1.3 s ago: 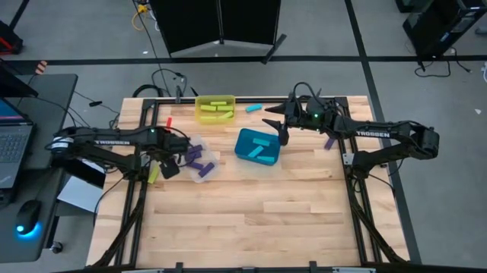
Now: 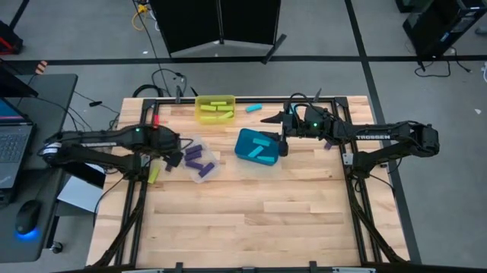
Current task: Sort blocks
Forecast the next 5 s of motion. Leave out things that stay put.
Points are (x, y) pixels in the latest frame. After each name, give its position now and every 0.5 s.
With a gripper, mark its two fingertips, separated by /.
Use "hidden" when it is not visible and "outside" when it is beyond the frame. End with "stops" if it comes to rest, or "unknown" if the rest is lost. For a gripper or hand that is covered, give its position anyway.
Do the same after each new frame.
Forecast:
robot's left gripper: (161, 149)/(171, 154) (146, 138)/(156, 141) (170, 138)/(179, 141) (172, 117)/(181, 121) (169, 114)/(178, 115) (163, 130)/(171, 130) (158, 142)/(164, 143) (162, 154)/(166, 155) (165, 161)/(168, 163) (166, 165)/(170, 169) (167, 164)/(173, 170)

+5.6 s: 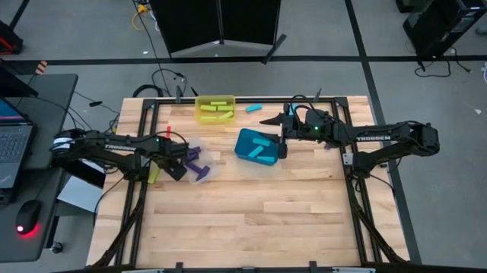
purple block: (174, 162) (174, 161) (174, 160) (177, 157) (183, 154) (188, 151) stops
robot's left gripper: (167, 164)/(173, 170) (168, 165)/(171, 168) (165, 162)/(168, 165) (181, 149)/(184, 153) (191, 147)/(197, 156) (184, 146)/(191, 154) (191, 130)/(199, 137) (206, 112)/(214, 121) (217, 121)/(223, 131) (222, 128)/(226, 139) (223, 131)/(225, 142)
robot's right gripper: (259, 134)/(260, 123) (259, 134)/(260, 123) (259, 134)/(260, 123) (259, 133)/(260, 123) (259, 133)/(260, 122) (259, 132)/(260, 122) (273, 113)/(279, 106) (308, 127)/(317, 125) (315, 143)/(325, 144) (322, 143)/(335, 148) (324, 143)/(334, 149)

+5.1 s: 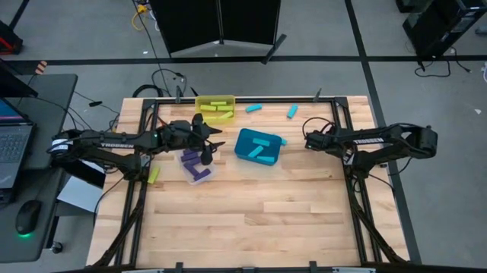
purple block: hidden hidden hidden hidden (260, 113) (221, 132) (196, 156) (190, 167) stops
robot's left gripper: (222, 132)/(225, 142) (222, 132)/(225, 143) (223, 130)/(227, 140) (222, 120)/(226, 130) (201, 102)/(205, 112) (185, 99)/(189, 109) (184, 100)/(188, 110) (185, 101)/(189, 111) (183, 102)/(188, 112) (190, 103)/(196, 111) (191, 103)/(197, 111)
robot's right gripper: (325, 143)/(334, 148) (328, 144)/(332, 146) (325, 137)/(330, 138) (294, 118)/(300, 118) (263, 115)/(267, 112) (220, 137)/(223, 132) (195, 159)/(196, 154) (192, 168)/(194, 161) (196, 151)/(199, 140) (246, 118)/(251, 111) (256, 116)/(261, 109)

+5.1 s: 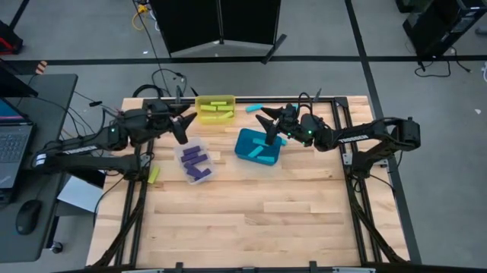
robot's left gripper: (191, 105)/(197, 113) (170, 134)/(178, 139) (153, 157)/(161, 162) (155, 166)/(162, 173) (159, 171)/(166, 177) (148, 175)/(153, 178) (157, 167)/(157, 168) (157, 162)/(157, 162) (167, 155)/(167, 155) (168, 159)/(168, 159) (162, 157)/(163, 157)
robot's right gripper: (256, 116)/(261, 109) (256, 116)/(261, 109) (255, 117)/(260, 109) (252, 127)/(256, 119) stops

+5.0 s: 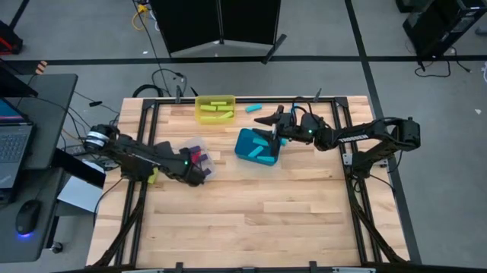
robot's left gripper: (162, 157)/(163, 157) (165, 160)/(165, 160) (150, 159)/(150, 159) (152, 165)/(152, 165) (157, 169)/(157, 169) (158, 168)/(158, 168) (159, 167)/(159, 167) (156, 173)/(156, 174) (139, 198)/(139, 198) (136, 203)/(136, 203) (149, 190)/(149, 190)
robot's right gripper: (252, 129)/(254, 120) (253, 128)/(254, 119) (252, 131)/(254, 124) (252, 132)/(254, 125) (251, 139)/(253, 131) (251, 140)/(253, 132) (251, 140)/(253, 131) (251, 138)/(253, 130) (251, 136)/(254, 128) (251, 140)/(253, 132) (251, 143)/(253, 135)

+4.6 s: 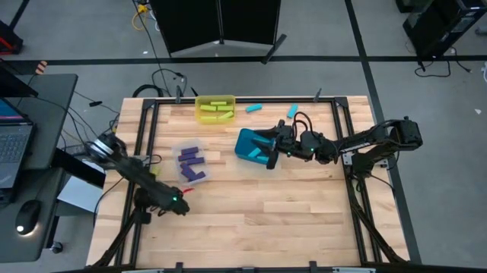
purple block: (189, 151) (189, 151) (189, 151) (189, 151) (190, 146) (191, 143) (191, 142) (191, 137) stops
clear container with purple blocks: (191, 162) (191, 162) (191, 162) (191, 162) (193, 158) (194, 155) (195, 154) (197, 148) stops
robot's left gripper: (133, 201)/(133, 201) (153, 193)/(153, 193) (146, 197)/(146, 197) (149, 195)/(149, 195) (154, 189)/(154, 189) (156, 186)/(156, 186) (157, 183)/(156, 187) (161, 171)/(159, 183) (160, 169)/(158, 185) (159, 167)/(156, 184) (156, 166)/(154, 184)
robot's right gripper: (251, 139)/(254, 131) (251, 144)/(253, 136) (251, 146)/(253, 137) (250, 148)/(253, 139) (250, 151)/(252, 141) (250, 148)/(253, 139) stops

